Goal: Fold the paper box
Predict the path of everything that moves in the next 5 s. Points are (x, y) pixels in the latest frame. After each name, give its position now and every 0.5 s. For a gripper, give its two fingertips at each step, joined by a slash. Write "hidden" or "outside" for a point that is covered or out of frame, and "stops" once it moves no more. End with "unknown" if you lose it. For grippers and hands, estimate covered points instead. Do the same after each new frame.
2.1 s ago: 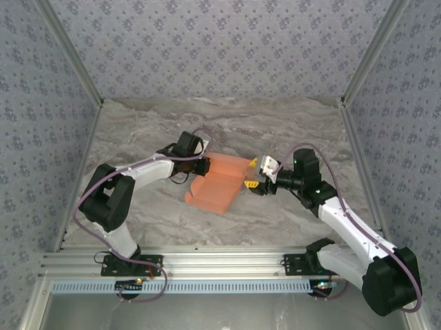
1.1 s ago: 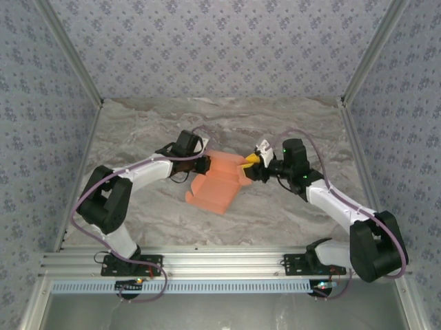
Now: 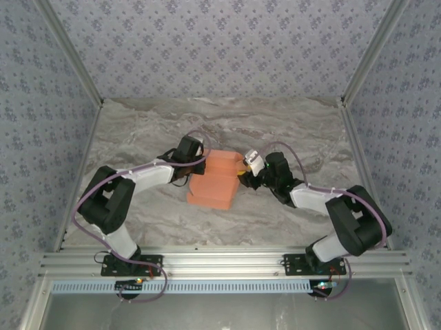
orange paper box: (216, 179) (214, 178) (218, 177) (227, 177) (234, 179) (234, 188) (227, 190) (225, 189) (221, 188) (221, 185) (221, 184)
robot's left gripper: (200, 163)/(201, 163) (198, 164)/(199, 164) (197, 163)/(198, 163) (205, 168)/(206, 168) (208, 167)/(228, 161) (189, 146)/(206, 137) (209, 162)/(222, 158) (207, 165)/(219, 163) (207, 163)/(219, 162) (207, 158)/(218, 157) (202, 152)/(212, 151)
robot's right gripper: (238, 173)/(244, 167) (230, 171)/(235, 165) (229, 167)/(236, 161) (238, 155)/(242, 153) (246, 153)/(249, 152) (231, 166)/(233, 163) (224, 174)/(228, 168) (221, 172)/(227, 165) (220, 167)/(227, 160) (218, 172)/(224, 165) (224, 169)/(231, 161)

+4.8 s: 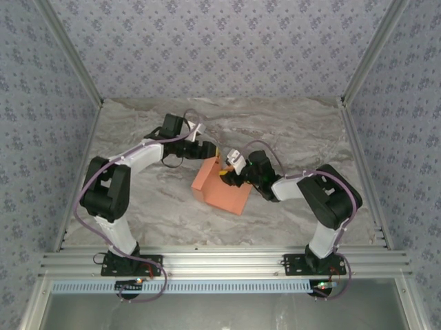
orange paper box: (221, 184) (221, 184) (217, 185) (202, 190) (203, 195) (204, 197) (204, 198) (202, 200) (200, 200) (203, 197) (205, 196)
robot's left gripper: (206, 155)/(217, 153) (203, 154)/(212, 153) (205, 157)/(212, 156) (206, 158)/(212, 158) (202, 164)/(208, 163) (201, 167)/(207, 166) (203, 167)/(208, 165) (200, 168)/(205, 166) (199, 170)/(205, 167) (192, 166)/(201, 163) (192, 172)/(198, 170)
robot's right gripper: (220, 172)/(226, 163) (222, 166)/(229, 157) (213, 166)/(218, 158) (209, 170)/(212, 164) (205, 178)/(208, 170) (202, 174)/(205, 168) (202, 173)/(205, 170) (202, 171)/(203, 170) (202, 175)/(204, 172) stops

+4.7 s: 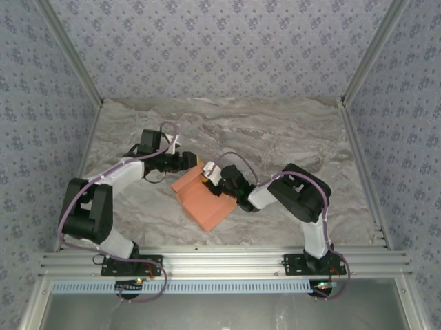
robot's left gripper: (191, 166)/(199, 163) (194, 172)/(199, 171) (195, 170)/(199, 168) (196, 170)/(201, 168) (197, 169)/(202, 167) (197, 166)/(202, 164) (197, 163)/(203, 161) (192, 153)/(202, 152) (194, 161)/(209, 172) (190, 168)/(202, 180) (192, 177)/(197, 185)
robot's right gripper: (204, 178)/(208, 172) (205, 173)/(206, 171) (205, 169)/(206, 168) (206, 174)/(211, 170) (207, 165)/(210, 163) (209, 162)/(210, 162) (213, 172)/(222, 166) (225, 174)/(231, 162) (239, 161)/(246, 148) (243, 162)/(250, 150) (236, 169)/(237, 157)

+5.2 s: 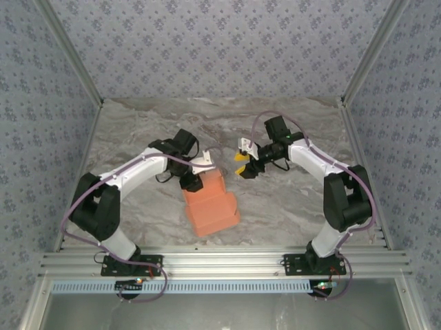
orange paper box: (210, 202) (213, 204) (213, 205) (213, 206) (213, 208) (214, 204) (218, 188) (223, 172) (230, 156) (226, 155) (235, 160)
robot's left gripper: (197, 180)/(200, 187) (205, 176)/(206, 186) (207, 179)/(207, 188) (207, 179)/(208, 189) (209, 182)/(209, 191) (209, 182)/(208, 191) (209, 178)/(210, 187) (203, 153)/(209, 158) (204, 149)/(211, 149) (199, 149)/(211, 149) (173, 147)/(191, 141)
robot's right gripper: (236, 173)/(235, 161) (232, 187)/(233, 174) (227, 186)/(228, 179) (226, 190)/(228, 179) (227, 201)/(229, 190) (227, 199)/(228, 191) (232, 190)/(237, 177) (259, 153)/(273, 147) (254, 163)/(262, 171) (250, 158)/(250, 158) (251, 150)/(251, 150)

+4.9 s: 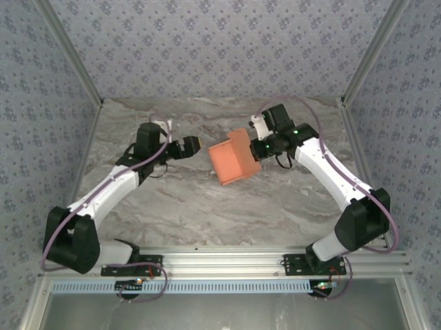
orange paper box: (234, 157) (240, 170) (241, 172) (242, 172) (242, 171) (242, 172) (248, 173) (249, 172) stops
robot's left gripper: (180, 146)/(198, 143) (172, 172)/(188, 163) (177, 172)/(192, 164) (200, 164)/(217, 172) (211, 156)/(222, 162) (218, 164)/(226, 169) (222, 166)/(229, 169) (224, 172)/(232, 174) (219, 162)/(226, 165) (219, 160)/(227, 164) (227, 160)/(227, 161)
robot's right gripper: (253, 151)/(253, 151) (244, 158)/(244, 157) (240, 160)/(250, 141) (268, 165)/(280, 167) (259, 163)/(266, 163) (256, 165)/(261, 166) (258, 173)/(263, 173) (259, 175)/(266, 175) (268, 170)/(278, 171) (267, 168)/(273, 168) (266, 166)/(267, 166)

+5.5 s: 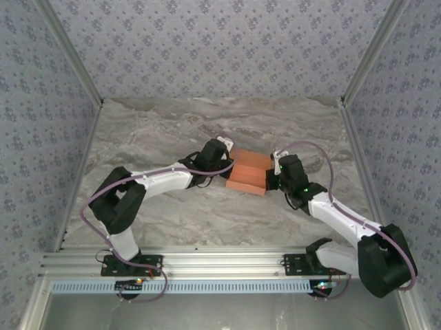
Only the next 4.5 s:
robot's left gripper: (231, 163)/(231, 163) (233, 166)/(233, 166) (233, 166)/(235, 167) (235, 171)/(236, 171) (233, 171)/(234, 171) (227, 165)/(229, 166) (224, 171)/(233, 173) (209, 177)/(230, 183) (205, 154)/(227, 160) (209, 172)/(226, 176)
robot's right gripper: (268, 172)/(268, 172) (269, 177)/(269, 177) (270, 178)/(270, 178) (271, 179)/(272, 179) (266, 182)/(273, 181) (267, 174)/(280, 177) (269, 151)/(282, 160) (261, 163)/(276, 168) (260, 171)/(275, 173) (262, 171)/(277, 173)

